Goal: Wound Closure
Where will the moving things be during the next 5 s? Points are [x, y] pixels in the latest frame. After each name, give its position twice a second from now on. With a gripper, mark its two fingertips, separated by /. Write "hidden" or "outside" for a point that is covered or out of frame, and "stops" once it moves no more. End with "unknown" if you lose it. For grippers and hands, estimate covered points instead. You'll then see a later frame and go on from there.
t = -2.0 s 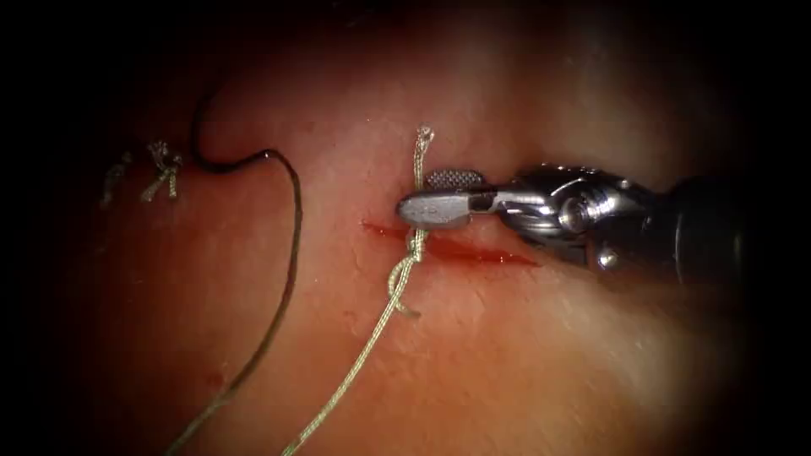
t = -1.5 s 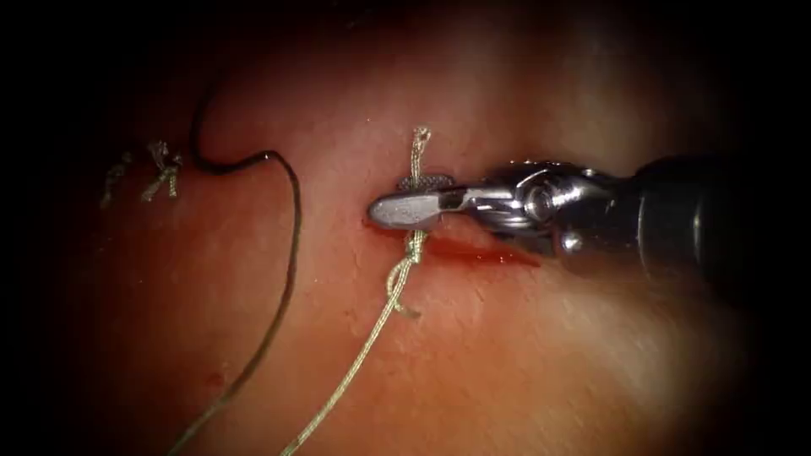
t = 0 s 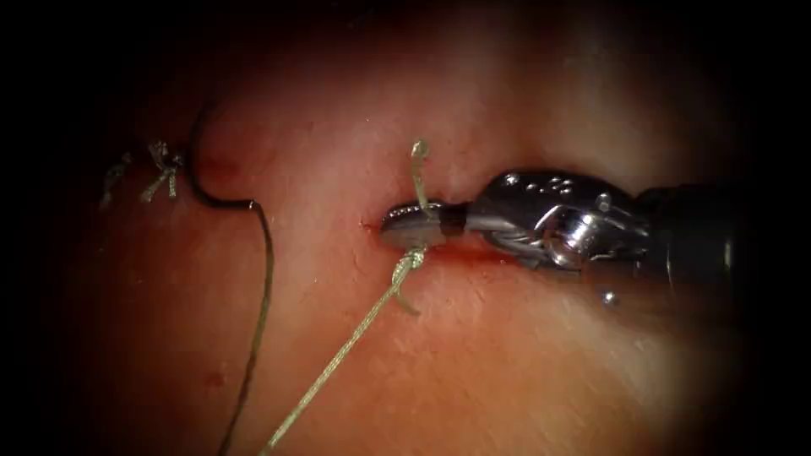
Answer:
green braided suture thread: [336, 323] [343, 318] [349, 314] [350, 303] [328, 265] [331, 229] [433, 202] [417, 186] [421, 171] [454, 165] [450, 177]
curved suture needle: [205, 171] [207, 167] [209, 164] [213, 157] [226, 135] [243, 115] [275, 102] [295, 107] [298, 101] [279, 103] [272, 110]
left gripper: outside outside outside outside outside [239, 180]/[241, 214] [432, 34]/[434, 52] [428, 35]/[430, 50] [416, 76]/[418, 92] [379, 148]/[380, 166] [371, 179]/[373, 196]
right gripper: [385, 215]/[381, 234] [416, 175]/[405, 207] [447, 135]/[429, 179] [477, 101]/[452, 157] [502, 93]/[474, 158] [489, 99]/[458, 172] [322, 162]/[290, 243] [271, 183]/[239, 272] [299, 163]/[265, 265] [378, 124]/[331, 204] [451, 170]/[411, 231]

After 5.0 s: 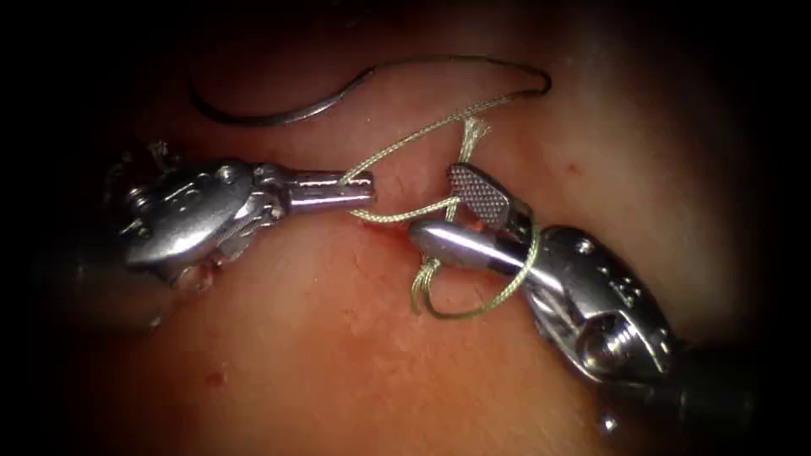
green braided suture thread: [450, 177] [452, 177] [454, 177] [455, 177] [449, 177] [446, 175] [446, 174] [447, 193] [450, 199] [452, 189] [446, 188]
left gripper: [371, 179]/[373, 196] [379, 195]/[380, 212] [387, 211]/[388, 227] [393, 224]/[394, 239] [391, 222]/[392, 237] [375, 209]/[376, 225] [345, 188]/[347, 205] [370, 207]/[370, 225] [381, 201]/[381, 219] [385, 157]/[386, 175] [390, 178]/[391, 195]
right gripper: [451, 170]/[411, 231] [448, 167]/[410, 210] [446, 163]/[409, 189] [435, 164]/[402, 175] [394, 179]/[373, 189] [389, 193]/[376, 204] [424, 198]/[413, 213] [390, 158]/[355, 200] [412, 192]/[379, 241] [412, 235]/[394, 275] [395, 207]/[388, 221]

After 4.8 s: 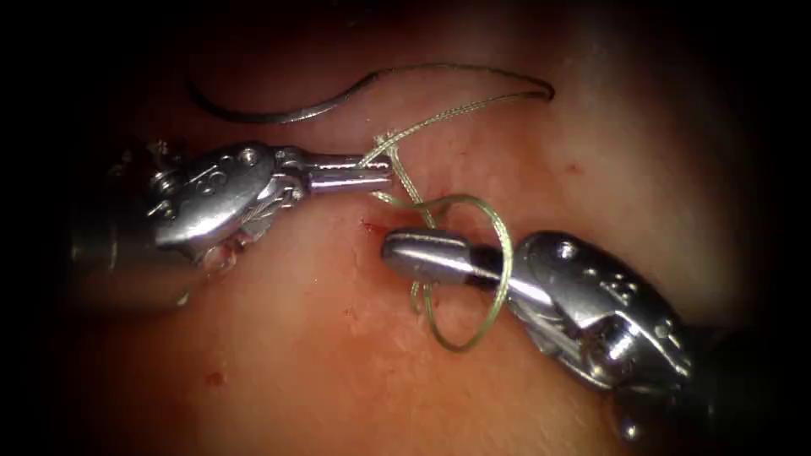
green braided suture thread: [446, 187] [446, 190] [450, 234] [450, 241] [468, 209] [441, 189] [424, 168] [426, 177] [421, 196] [418, 203] [417, 203]
curved suture needle: [275, 109] [271, 111] [269, 117] [270, 120] hidden hidden [260, 76] [253, 90] [243, 109] [238, 114] [233, 115]
left gripper: [389, 163]/[390, 181] [390, 199]/[392, 217] [388, 219]/[389, 237] [389, 233]/[390, 252] [455, 74]/[456, 89] [459, 35]/[461, 48] [423, 99]/[424, 113] [379, 181]/[380, 198] [351, 272]/[354, 290] [343, 285]/[346, 303] [331, 256]/[334, 275]
right gripper: [388, 237]/[383, 251] [405, 163]/[395, 177] [485, 165]/[474, 176] [447, 174]/[437, 186] [375, 216]/[368, 229] [343, 211]/[336, 226] [345, 163]/[339, 178] [400, 130]/[392, 144] [493, 104]/[452, 136] [494, 105]/[436, 146] [502, 139]/[443, 180]

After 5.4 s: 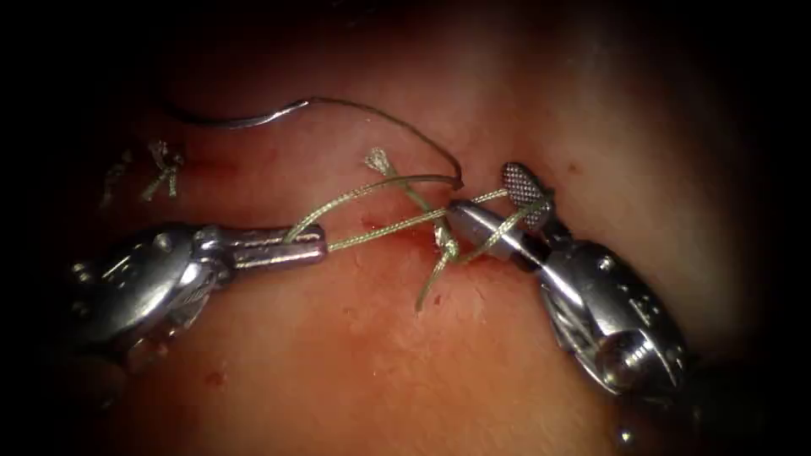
green braided suture thread: [416, 203] [413, 214] [402, 232] [399, 222] [393, 222] [403, 228] [416, 193] [430, 171] [441, 189] [426, 196] [419, 194]
curved suture needle: [229, 115] [224, 116] [215, 116] [214, 112] [215, 114] [218, 111] hidden hidden [238, 61] stops
left gripper: [322, 233]/[324, 253] [343, 287]/[346, 308] [353, 350]/[355, 371] [352, 346]/[354, 368] [352, 355]/[354, 377] [328, 327]/[329, 347] [341, 52]/[342, 63] outside outside outside outside
right gripper: [508, 166]/[449, 208] [486, 158]/[425, 204] [441, 156]/[382, 196] [421, 149]/[377, 181] [366, 236]/[354, 255] [419, 204]/[414, 218] [446, 208]/[441, 222] [428, 179]/[422, 191] [416, 245]/[408, 261] [385, 294]/[363, 355] [401, 312]/[371, 402]

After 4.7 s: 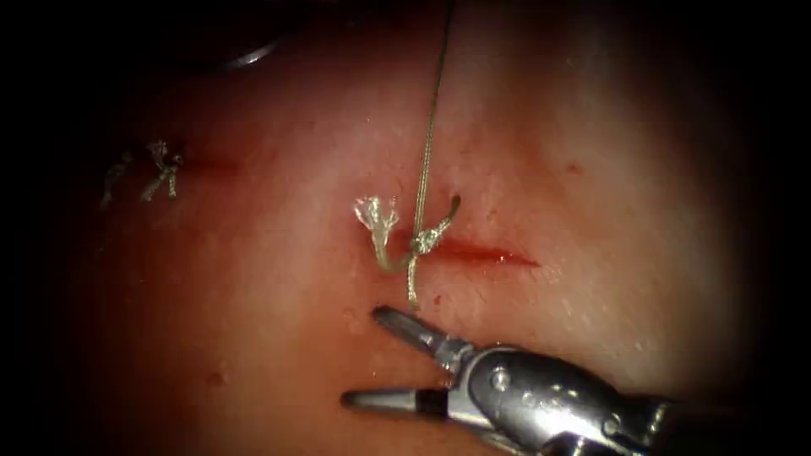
green braided suture thread: [416, 196] [421, 192] [424, 190] [424, 190] [427, 190] [429, 190] [428, 190] [426, 190] [427, 191] [440, 196] [449, 199]
left gripper: outside outside [266, 51]/[267, 103] [297, 89]/[297, 142] [366, 111]/[367, 146] [438, 81]/[443, 87] [457, 61]/[462, 65] [454, 27]/[458, 31] [451, 0]/[455, 4] outside outside
right gripper: [374, 312]/[342, 400] [420, 312]/[390, 403] [485, 288]/[456, 379] [518, 259]/[489, 350] [509, 261]/[479, 352] [500, 270]/[469, 358] [501, 242]/[471, 326] [510, 171]/[478, 245] [508, 115]/[475, 182] [465, 120]/[427, 193] [403, 136]/[369, 213]

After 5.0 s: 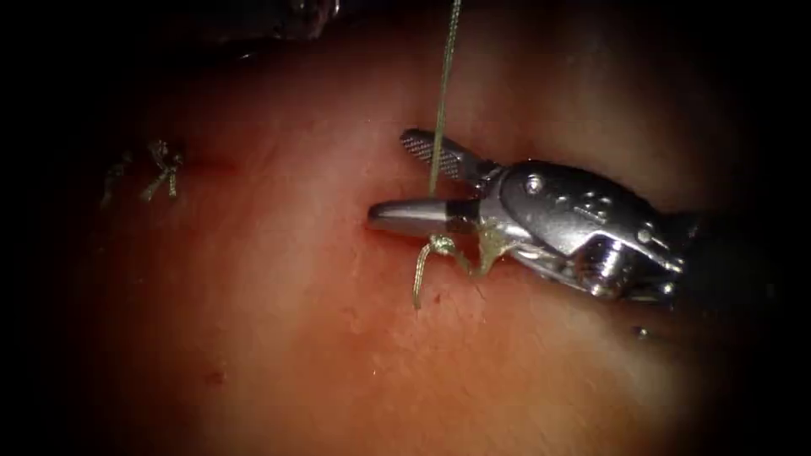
green braided suture thread: [449, 199] [442, 190] [452, 190] [452, 195] [456, 188] [460, 184] [444, 183] [444, 179] [442, 177] [428, 177] [439, 177]
curved suture needle: [238, 56] [238, 56] hidden hidden hidden hidden hidden [245, 72] stops
left gripper: outside outside [522, 0]/[525, 0] [530, 0]/[533, 1] [542, 0]/[544, 2] [540, 0]/[543, 2] [519, 0]/[521, 0] stops
right gripper: [403, 136]/[369, 213] [370, 143]/[336, 217] [361, 138]/[328, 210] [349, 180]/[333, 226] [352, 189]/[343, 223] [359, 187]/[350, 219] [344, 171]/[325, 239] [337, 178]/[327, 217] [333, 164]/[320, 220] [317, 147]/[296, 221] [320, 165]/[313, 195]

